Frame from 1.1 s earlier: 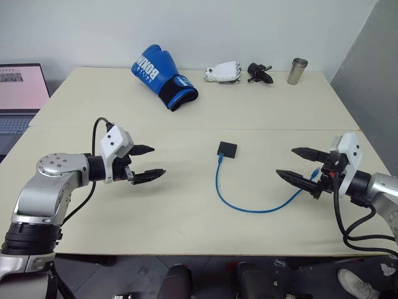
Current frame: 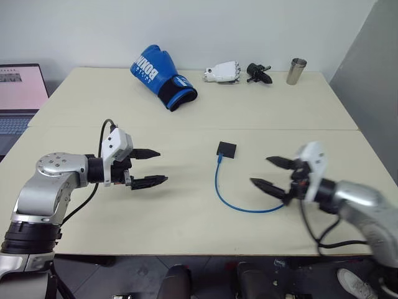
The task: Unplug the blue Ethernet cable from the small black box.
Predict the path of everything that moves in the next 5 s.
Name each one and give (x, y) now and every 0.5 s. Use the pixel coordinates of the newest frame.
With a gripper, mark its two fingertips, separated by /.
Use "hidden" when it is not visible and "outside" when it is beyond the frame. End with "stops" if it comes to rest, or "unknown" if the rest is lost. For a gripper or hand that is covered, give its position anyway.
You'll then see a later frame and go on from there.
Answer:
small black box: (227, 149) (227, 149) (226, 149) (223, 148) (215, 141) (197, 146) stops
blue Ethernet cable: (260, 192) (260, 192) (261, 193) (267, 196) (281, 194) (283, 185) stops
left gripper: (160, 154)/(168, 178) (164, 156)/(170, 181) (164, 155)/(170, 180) (167, 154)/(173, 177) (175, 151)/(182, 167) (192, 147)/(196, 156) (199, 148)/(200, 155) stops
right gripper: (266, 158)/(250, 179) (233, 162)/(214, 172) (227, 160)/(210, 167) (226, 157)/(222, 160) (224, 149)/(222, 153) (211, 148)/(211, 154) (207, 149)/(208, 156) (206, 149)/(207, 162) (213, 150)/(210, 167) (222, 152)/(216, 169) (216, 151)/(211, 165)

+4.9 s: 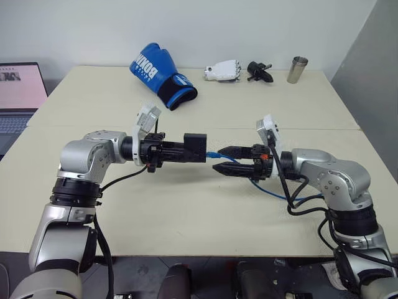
small black box: (195, 148) (194, 148) (195, 146) (195, 146) (195, 146) (190, 140) (185, 131) (151, 132) (136, 138) stops
blue Ethernet cable: (282, 184) (281, 184) (282, 184) (281, 184) (280, 185) (292, 183) (306, 181) stops
left gripper: (201, 151)/(201, 155) (200, 151)/(200, 155) (201, 149)/(201, 154) (201, 149)/(201, 154) (200, 149)/(200, 153) (196, 142)/(196, 147) (190, 133)/(191, 138) (153, 134)/(157, 137) (134, 141)/(142, 144) (128, 143)/(144, 148) (121, 145)/(138, 152)
right gripper: (218, 151)/(212, 166) (210, 148)/(205, 159) (211, 147)/(206, 157) (211, 149)/(207, 156) (210, 151)/(208, 154) (230, 145)/(228, 148) (256, 138)/(254, 140) (233, 134)/(224, 151) (221, 131)/(209, 153) (223, 130)/(211, 151) (241, 133)/(228, 155)

